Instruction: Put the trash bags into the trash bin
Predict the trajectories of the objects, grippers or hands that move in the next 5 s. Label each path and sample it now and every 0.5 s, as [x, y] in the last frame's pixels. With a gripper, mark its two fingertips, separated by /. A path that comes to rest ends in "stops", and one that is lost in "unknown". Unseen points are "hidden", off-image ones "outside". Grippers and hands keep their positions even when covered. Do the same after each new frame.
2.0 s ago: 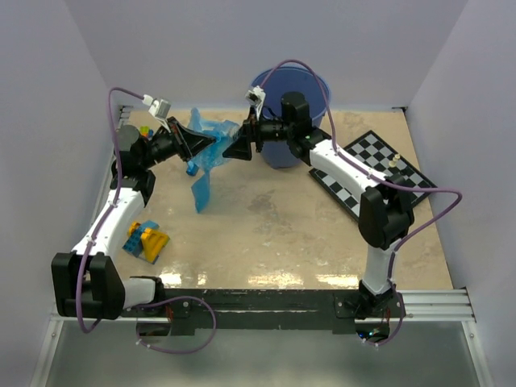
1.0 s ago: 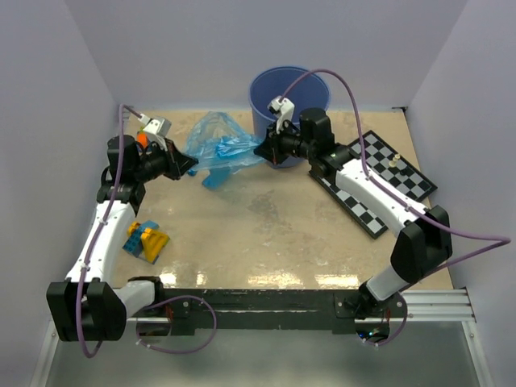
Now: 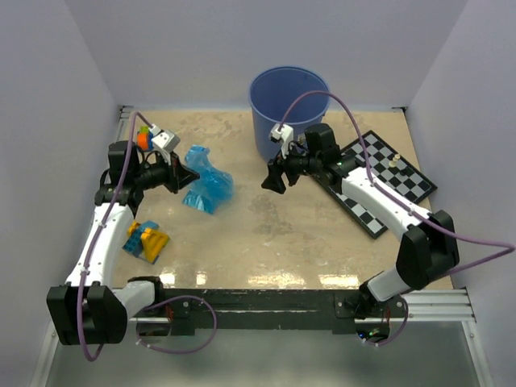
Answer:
large translucent blue trash bag: [208, 182] [206, 176] [206, 174] [221, 148] [236, 129] [236, 130] [241, 135] [234, 141] [221, 155] [197, 151] [178, 137]
robot's left gripper: [199, 175]/[199, 175] [198, 162]/[198, 162] [197, 158]/[197, 158] [185, 141]/[198, 156] [186, 147]/[203, 157] [201, 128]/[212, 133] [221, 126]/[221, 126] [192, 122]/[192, 122] [185, 146]/[185, 146] [173, 126]/[173, 126] [154, 86]/[154, 86]
robot's right gripper: [262, 185]/[272, 170] [238, 174]/[245, 158] [220, 177]/[223, 164] [224, 164]/[224, 164] [237, 136]/[237, 136] [238, 140]/[238, 140] [239, 144]/[239, 144] [254, 143]/[254, 143] [258, 164]/[267, 156] [239, 199]/[243, 179] [205, 172]/[218, 149]

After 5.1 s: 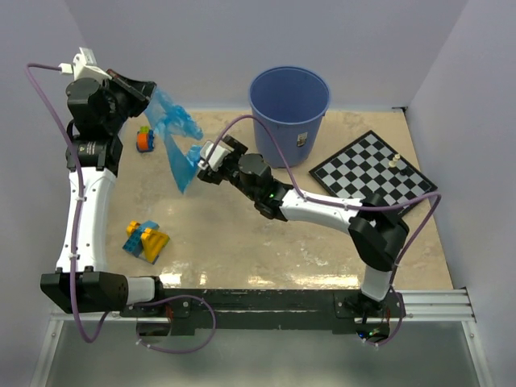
large translucent blue trash bag: [175, 135] [174, 134] [164, 120] [181, 127] [198, 135] [209, 143] [208, 152] [207, 160] [208, 167] [219, 154] [239, 136]
robot's left gripper: [153, 83]/[153, 83] [151, 82]/[151, 82] [144, 80]/[144, 80] [130, 100]/[130, 100] [136, 99]/[136, 99] [158, 103]/[158, 103] [188, 119]/[188, 119] [191, 121]/[191, 121] [194, 122]/[194, 122] [183, 124]/[183, 124] [154, 115]/[178, 123]
robot's right gripper: [205, 161]/[220, 139] [191, 150]/[204, 124] [193, 134]/[197, 129] [245, 135]/[245, 135] [267, 153]/[267, 153] [272, 180]/[275, 164] [255, 164]/[259, 144] [221, 148]/[228, 127] [199, 154]/[202, 136] [216, 131]/[216, 131] [232, 97]/[232, 97]

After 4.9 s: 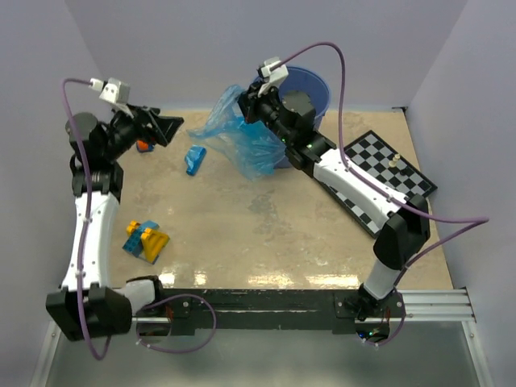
large translucent blue trash bag: [240, 136] [231, 135] [227, 136] [227, 136] [230, 140] [222, 141] [205, 126] [186, 55] [203, 59] [218, 127] [199, 46]
robot's left gripper: [159, 110]/[181, 118] [180, 174]/[201, 179] [201, 149]/[221, 153] [202, 158]/[221, 156] [219, 163]/[225, 163] [188, 140]/[188, 140] [183, 124]/[183, 124] outside [222, 195]/[222, 195] [204, 170]/[204, 170] [127, 5]/[127, 5]
robot's right gripper: [234, 94]/[234, 94] [227, 98]/[227, 98] [223, 95]/[223, 95] [226, 93]/[226, 93] [229, 92]/[229, 92] [244, 110]/[244, 110] [228, 94]/[228, 94] outside [278, 186]/[278, 186] [248, 121]/[248, 121] [228, 18]/[228, 18]

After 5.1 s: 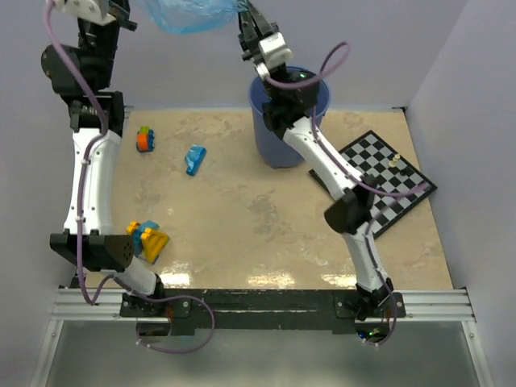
large translucent blue trash bag: [190, 8] [252, 179] [232, 159] [182, 55] [234, 133] [254, 196] [214, 113] [227, 139] [242, 170] [225, 143] [186, 65]
robot's left gripper: outside [214, 218]/[214, 218] [191, 164]/[191, 164] [123, 14]/[123, 14] [235, 186]/[235, 186] [207, 190]/[207, 190] [150, 100]/[150, 100] [185, 80]/[185, 80] [218, 216]/[218, 216] [163, 156]/[163, 156] outside
robot's right gripper: outside [291, 196]/[291, 196] [257, 118]/[257, 118] [233, 15]/[233, 15] [259, 159]/[259, 159] [276, 135]/[276, 135] [235, 48]/[235, 48] [228, 64]/[228, 64] [298, 171]/[298, 171] [252, 91]/[252, 91] [189, 20]/[189, 20]

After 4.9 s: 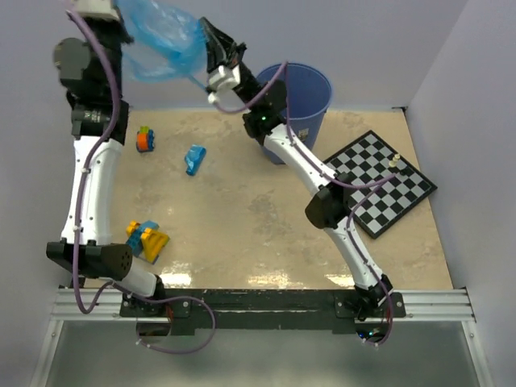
large translucent blue trash bag: [164, 40] [251, 135] [245, 153] [219, 147] [155, 51] [246, 148] [247, 174] [231, 164] [243, 179] [255, 195] [249, 186]
robot's left gripper: outside [245, 155]/[245, 155] [203, 188]/[203, 188] [156, 142]/[156, 142] outside [218, 181]/[218, 181] [189, 161]/[189, 161] [127, 106]/[127, 106] outside [214, 218]/[214, 218] [207, 157]/[207, 157]
robot's right gripper: [201, 19]/[201, 19] [251, 134]/[251, 134] [292, 137]/[292, 137] [240, 84]/[240, 84] [209, 15]/[209, 15] [287, 179]/[287, 179] [281, 116]/[281, 116] [236, 67]/[236, 67] [217, 26]/[217, 26] [309, 188]/[309, 188] [290, 134]/[292, 124]

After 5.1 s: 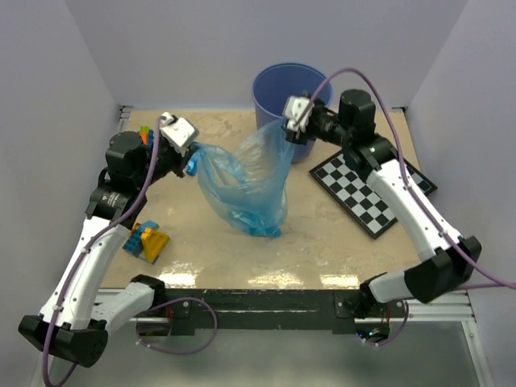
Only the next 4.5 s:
large translucent blue trash bag: [247, 182] [208, 145] [197, 136] [178, 106] [178, 54] [225, 68] [260, 82] [265, 100] [263, 111] [256, 114]
blue plastic trash bin: [292, 112] [292, 112] [292, 112] [285, 116] [245, 151] [248, 155] stops
robot's left gripper: [199, 145]/[199, 145] [144, 97]/[144, 97] [136, 85]/[136, 85] [119, 14]/[119, 14] outside outside outside [239, 27]/[239, 27] [229, 30]/[229, 30] [230, 35]/[230, 35]
robot's right gripper: [282, 126]/[290, 103] [270, 113]/[278, 84] [279, 136]/[282, 110] [280, 124]/[280, 122] [251, 163]/[250, 161] [265, 158]/[265, 130] [358, 76]/[388, 57] [342, 62]/[371, 38] [315, 106]/[329, 85] [308, 114]/[317, 96]

